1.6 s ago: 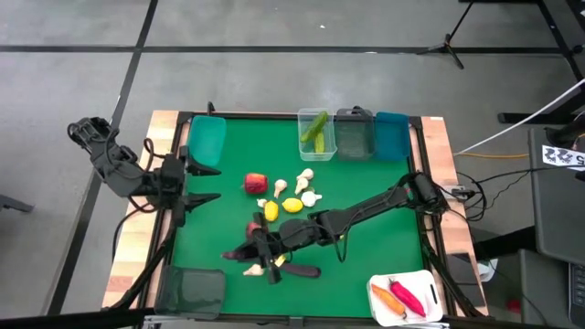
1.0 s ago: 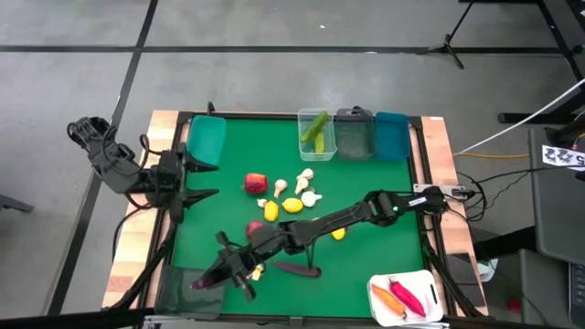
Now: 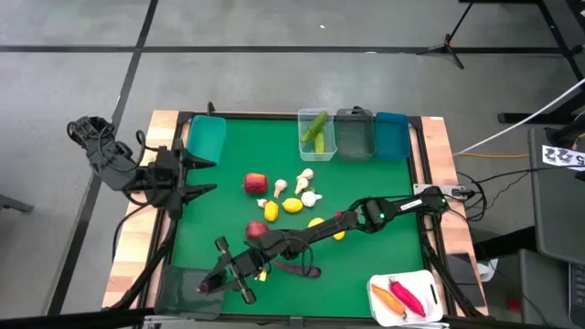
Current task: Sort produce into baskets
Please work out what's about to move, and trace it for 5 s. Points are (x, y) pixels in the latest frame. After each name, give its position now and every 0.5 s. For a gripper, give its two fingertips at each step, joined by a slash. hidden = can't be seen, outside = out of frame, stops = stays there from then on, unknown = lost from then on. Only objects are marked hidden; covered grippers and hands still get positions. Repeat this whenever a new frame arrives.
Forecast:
purple eggplant: (212, 282) (211, 267) (209, 251) (207, 235) (205, 229) (202, 224) (201, 222) (201, 221) (196, 235) (190, 249) hidden
robot's left gripper: (216, 166)/(217, 186) (213, 180)/(215, 198) (197, 203)/(191, 223) (190, 209)/(182, 230) (200, 210)/(199, 232) (205, 212)/(204, 230) (205, 217)/(204, 225) (205, 217)/(204, 225) (201, 231)/(200, 239) (204, 257)/(203, 264) (207, 272)/(207, 280)
robot's right gripper: (206, 293)/(201, 283) (199, 275)/(196, 264) (195, 244)/(193, 233) (198, 240)/(196, 228) (195, 232)/(193, 221) (195, 233)/(194, 222) (194, 230)/(193, 219) (191, 229)/(192, 215) (216, 244)/(213, 225) (261, 221)/(256, 204) (293, 167)/(292, 146)

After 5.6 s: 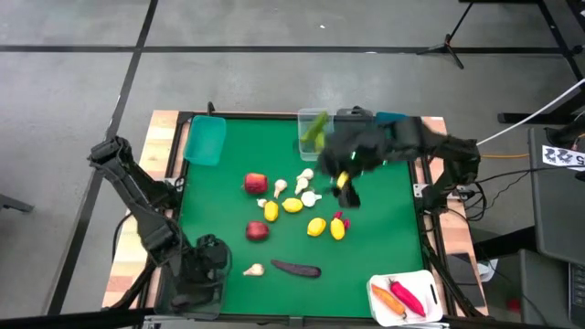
purple eggplant: (296, 269) (297, 268) (298, 267) (298, 265) (297, 260) (294, 256) (286, 251) (282, 240) (272, 238) (270, 234) (270, 233)
robot's left gripper: (223, 269)/(223, 286) (245, 250)/(243, 267) (252, 238)/(250, 256) (253, 233)/(252, 251) (256, 230)/(255, 248) (235, 212)/(235, 233) (245, 215)/(244, 234) (264, 217)/(259, 237) (278, 226)/(272, 246) (279, 227)/(272, 245) (279, 225)/(273, 241)
robot's right gripper: (321, 197)/(316, 175) (302, 268)/(296, 248) (283, 269)/(281, 250) (291, 274)/(290, 256) (290, 264)/(290, 259) (278, 253)/(277, 244) (270, 257)/(268, 247) (268, 246)/(265, 236) (260, 244)/(258, 234) stops

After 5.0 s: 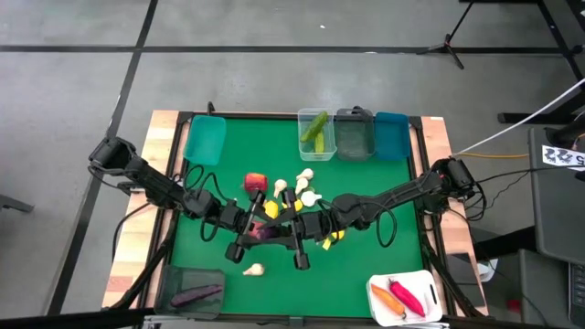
purple eggplant: (270, 233) (271, 233) (272, 237) (273, 240) (276, 245) (292, 254) (307, 263) (314, 265) (288, 239) (275, 212) (281, 215)
robot's left gripper: (279, 225)/(273, 241) (278, 224)/(272, 240) (283, 225)/(274, 247) (283, 226)/(274, 247) (281, 232)/(269, 252) (272, 215)/(260, 236) (271, 200)/(265, 222) (267, 209)/(256, 230) (272, 207)/(263, 228) (276, 195)/(271, 216) (272, 198)/(266, 220)
robot's right gripper: (260, 241)/(258, 231) (261, 241)/(259, 231) (261, 241)/(258, 231) (262, 244)/(258, 234) (263, 252)/(258, 243) (273, 261)/(267, 252) (285, 267)/(278, 258) (323, 286)/(316, 280) (270, 251)/(266, 242) (264, 220)/(262, 210) (267, 219)/(264, 209)

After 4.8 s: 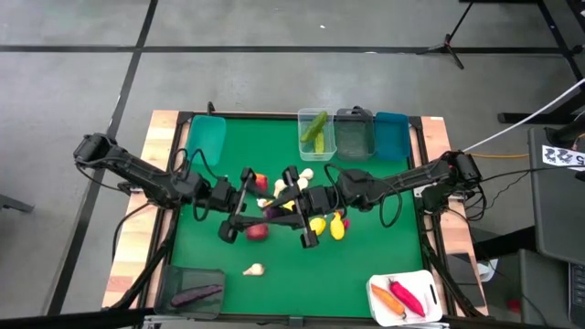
purple eggplant: (277, 212) (287, 220) (290, 232) (270, 216) (269, 213) (268, 213) (268, 212) (269, 210) (259, 216) (221, 258) (204, 275)
robot's left gripper: (273, 198)/(266, 220) (270, 205)/(260, 226) (271, 204)/(262, 226) (268, 203)/(260, 226) (268, 203)/(260, 226) (267, 206)/(262, 222) (266, 210)/(263, 218) (269, 205)/(266, 214) (260, 198)/(258, 206) (235, 240)/(233, 246) (213, 264)/(212, 271)
robot's right gripper: (266, 220)/(263, 210) (275, 232)/(270, 222) (280, 244)/(274, 235) (261, 220)/(259, 211) (260, 218)/(258, 209) (258, 218)/(256, 209) (258, 218)/(256, 209) (261, 221)/(259, 205) (276, 226)/(274, 207) (295, 228)/(293, 210) (294, 228)/(293, 210)

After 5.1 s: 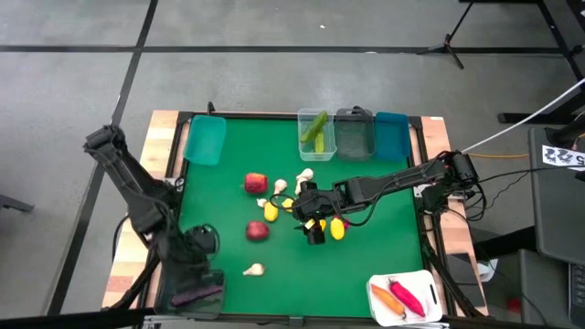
robot's left gripper: (209, 267)/(208, 273) (198, 274)/(198, 281) (215, 272)/(215, 279) (205, 279)/(203, 292) (195, 260)/(196, 274) (232, 175)/(239, 187) (231, 181)/(238, 190) (234, 183)/(240, 190) (237, 178)/(242, 185) stops
robot's right gripper: (294, 228)/(293, 210) (294, 228)/(292, 210) (294, 228)/(293, 210) (295, 232)/(293, 214) (295, 232)/(293, 214) (300, 222)/(298, 204) (311, 212)/(310, 193) stops

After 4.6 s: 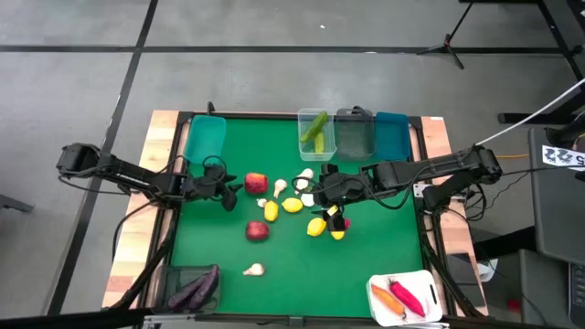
robot's left gripper: (237, 178)/(243, 185) (238, 180)/(244, 187) (238, 180)/(243, 188) (238, 178)/(244, 185) (242, 182)/(243, 183) (245, 178)/(245, 178) (245, 174)/(246, 175) (247, 183)/(250, 195) stops
robot's right gripper: (312, 213)/(311, 193) (312, 213)/(311, 193) (312, 213)/(311, 193) (313, 213)/(312, 194) (313, 213)/(312, 194) (313, 213)/(312, 194) (312, 210)/(312, 191) (289, 211)/(288, 193) (271, 189)/(272, 173) (268, 191)/(270, 177) (262, 197)/(264, 182)

